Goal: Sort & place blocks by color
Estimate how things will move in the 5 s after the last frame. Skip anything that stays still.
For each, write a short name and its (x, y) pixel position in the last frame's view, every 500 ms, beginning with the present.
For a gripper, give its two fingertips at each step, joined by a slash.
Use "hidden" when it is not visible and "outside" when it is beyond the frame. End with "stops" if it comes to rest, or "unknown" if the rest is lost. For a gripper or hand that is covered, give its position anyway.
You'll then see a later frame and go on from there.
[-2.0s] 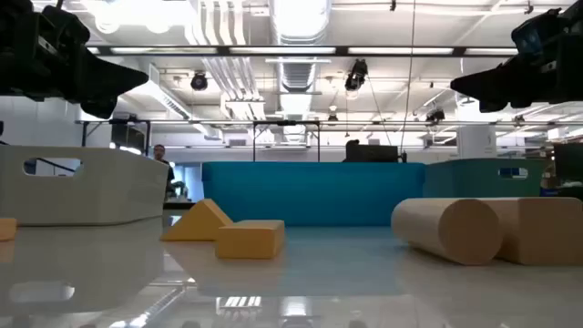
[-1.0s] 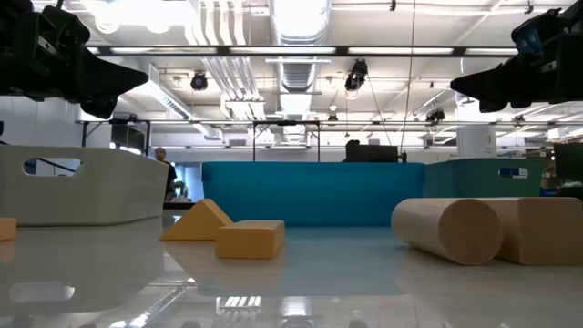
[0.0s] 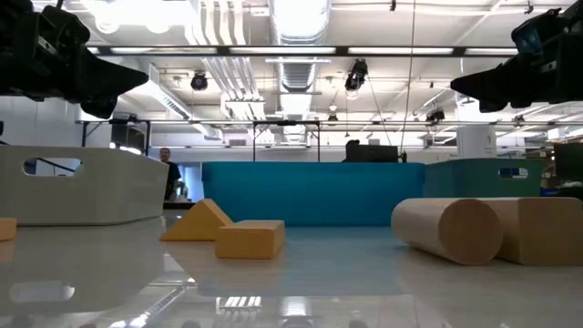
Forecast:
robot's left gripper: (145, 88)/(145, 88) (145, 88)/(145, 88) (145, 88)/(145, 88) (146, 78)/(146, 78) (136, 11)/(136, 11) outside outside outside outside outside (217, 107)/(216, 107)
robot's right gripper: (453, 99)/(451, 100) (453, 99)/(451, 100) (453, 99)/(451, 100) (453, 99)/(451, 99) (451, 88)/(449, 90) (450, 74)/(448, 77) (462, 14)/(460, 17) outside outside outside outside

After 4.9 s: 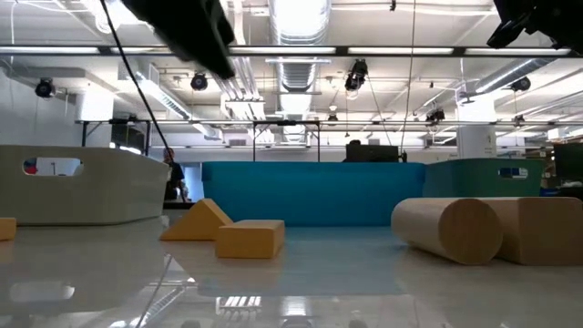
yellow triangular block: (202, 222) (202, 222) (202, 222) (202, 222) (202, 222) (202, 222) (204, 179) (228, 59) (261, 87) (281, 103) hidden
robot's left gripper: (227, 79)/(227, 79) (202, 154)/(192, 148) (209, 176)/(198, 173) (212, 191)/(202, 191) (219, 206)/(212, 208) (214, 219)/(209, 222) (218, 175)/(212, 170) (236, 66)/(233, 50) (246, 71)/(247, 62) (282, 141)/(285, 140) (279, 186)/(282, 187)
robot's right gripper: outside outside outside outside outside/(459, 2) outside/(460, 2) outside/(459, 2) (459, 4)/(457, 6) stops

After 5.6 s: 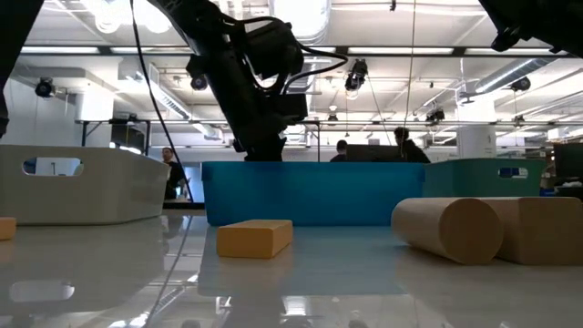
robot's left gripper: (279, 186)/(282, 188) (280, 179)/(283, 181) (286, 95)/(289, 90) (278, 16)/(280, 8) (262, 37)/(265, 35) (230, 45)/(234, 42) (226, 49)/(229, 46) stops
robot's right gripper: (458, 4)/(457, 6) (458, 4)/(457, 6) (455, 10)/(454, 13) (444, 27)/(442, 30) (424, 58)/(423, 62) (458, 62)/(457, 67) (527, 122)/(528, 126) outside (556, 186)/(566, 186) (548, 205)/(558, 203) (556, 210)/(558, 209)

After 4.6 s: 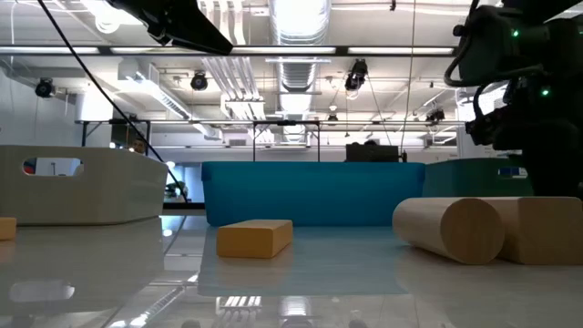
robot's left gripper: (226, 50)/(228, 47) (226, 50)/(228, 48) (226, 50)/(229, 47) (226, 50)/(228, 48) (226, 51)/(228, 48) (225, 51)/(229, 46) (219, 62)/(225, 44) outside/(10, 170) outside/(2, 178) outside outside
robot's right gripper: (550, 210)/(558, 207) (560, 207)/(561, 207) (504, 137)/(504, 140) (448, 129)/(449, 129) (452, 180)/(454, 181) (437, 170)/(443, 171) (385, 89)/(388, 95) (374, 61)/(375, 67) (376, 67)/(376, 72) (376, 71)/(376, 76) (376, 71)/(376, 76)

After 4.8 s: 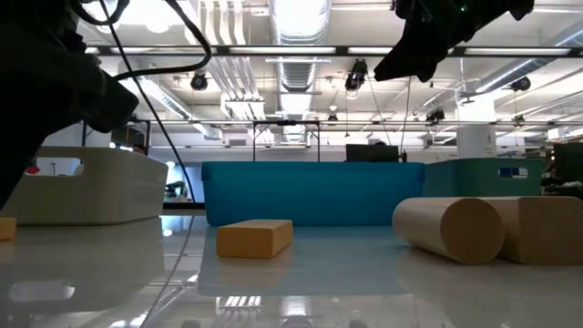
flat yellow block: (4, 229) (5, 228) (40, 203) (258, 33) (289, 15) (287, 16) (288, 17) (292, 34) (296, 52) hidden hidden
robot's left gripper: outside outside (38, 206)/(44, 206) (273, 13)/(273, 3) outside (287, 3)/outside (288, 1)/outside (286, 5)/outside outside outside (239, 7)/outside
robot's right gripper: (376, 71)/(376, 76) (377, 72)/(377, 76) (379, 81)/(379, 84) (351, 26)/(346, 36) (306, 12)/(299, 28) (300, 8)/(293, 24) (289, 7)/(284, 21) (286, 23)/(283, 31) (327, 92)/(323, 98) (338, 186)/(337, 185) (345, 174)/(343, 174)

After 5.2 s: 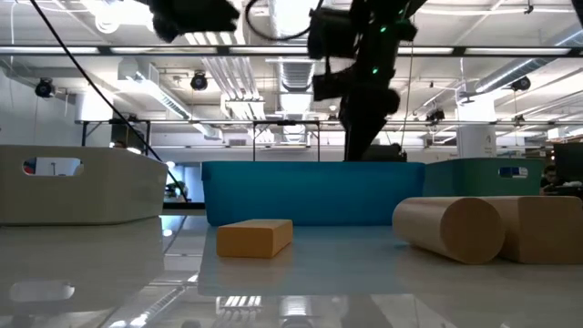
robot's left gripper: (232, 29)/(235, 19) (173, 118)/(183, 104) outside outside outside outside outside outside outside outside outside
robot's right gripper: (352, 159)/(350, 160) (346, 98)/(342, 103) (355, 65)/(350, 70) (355, 63)/(350, 66) (355, 63)/(350, 67) (357, 67)/(352, 70) stops

